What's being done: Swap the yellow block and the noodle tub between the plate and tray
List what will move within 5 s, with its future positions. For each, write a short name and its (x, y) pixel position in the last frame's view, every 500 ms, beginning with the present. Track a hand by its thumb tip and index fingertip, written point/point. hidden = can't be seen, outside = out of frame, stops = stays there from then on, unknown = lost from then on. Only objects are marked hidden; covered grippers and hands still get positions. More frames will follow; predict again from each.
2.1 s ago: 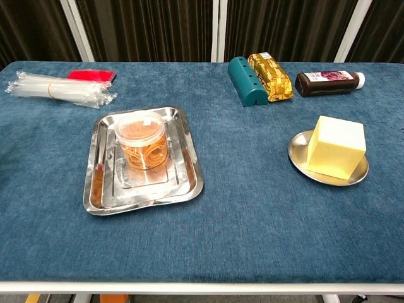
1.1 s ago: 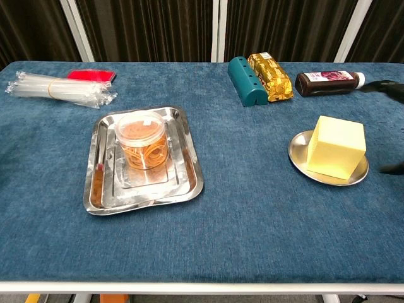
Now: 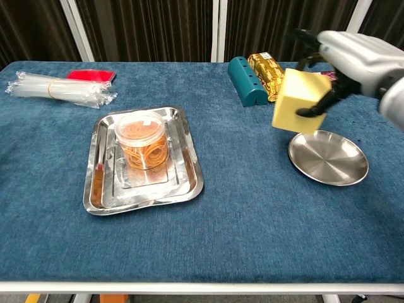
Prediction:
yellow block: (301, 101) (252, 106) (229, 113) (225, 115) stops
clear tub of orange noodles: (142, 140) (142, 140) (142, 140) (142, 140) (142, 140) (143, 139) (144, 137) (175, 116) (235, 140) (251, 156) (253, 167)
left robot hand: outside outside outside outside (97, 157)/(130, 78) (129, 156)/(159, 94) (146, 148)/(167, 111) (180, 130)/(203, 92) (242, 157)/(267, 117) (257, 173)/(284, 128) (251, 174)/(284, 118)
right robot hand: (297, 112)/(289, 36) (248, 116)/(232, 51) (230, 123)/(211, 58) (273, 89)/(263, 5) outside outside outside outside outside outside outside

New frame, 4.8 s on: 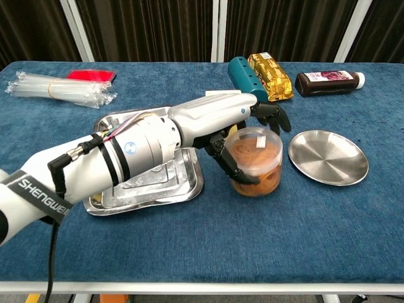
yellow block: (225, 115) (225, 115) (225, 115) (225, 115) (227, 103) (181, 91) (153, 125) stops
clear tub of orange noodles: (254, 162) (251, 175) (251, 175) (251, 175) (251, 175) (251, 175) (251, 175) (251, 175) (251, 175) (250, 175) (262, 168)
left robot hand: (259, 181)/(289, 131) (239, 163)/(276, 99) (219, 114)/(244, 47) (228, 129)/(251, 71) (234, 114)/(249, 73) (188, 101)/(203, 56) (155, 135)/(174, 85) (135, 125)/(155, 53) outside outside outside
right robot hand: outside outside outside outside outside outside outside outside (359, 141)/(326, 52) (282, 190)/(235, 123) (267, 192)/(234, 149)

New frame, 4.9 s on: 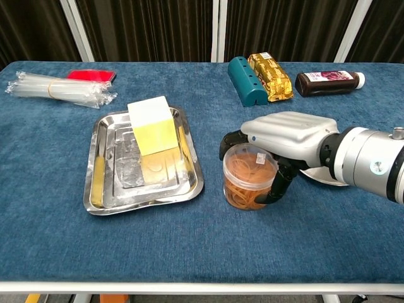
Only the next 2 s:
clear tub of orange noodles: (250, 176) (308, 137) (341, 155) (325, 144) (325, 144)
right robot hand: (256, 200)/(222, 158) (310, 158)/(282, 116) (341, 172)/(318, 133) (357, 163)/(327, 86) outside

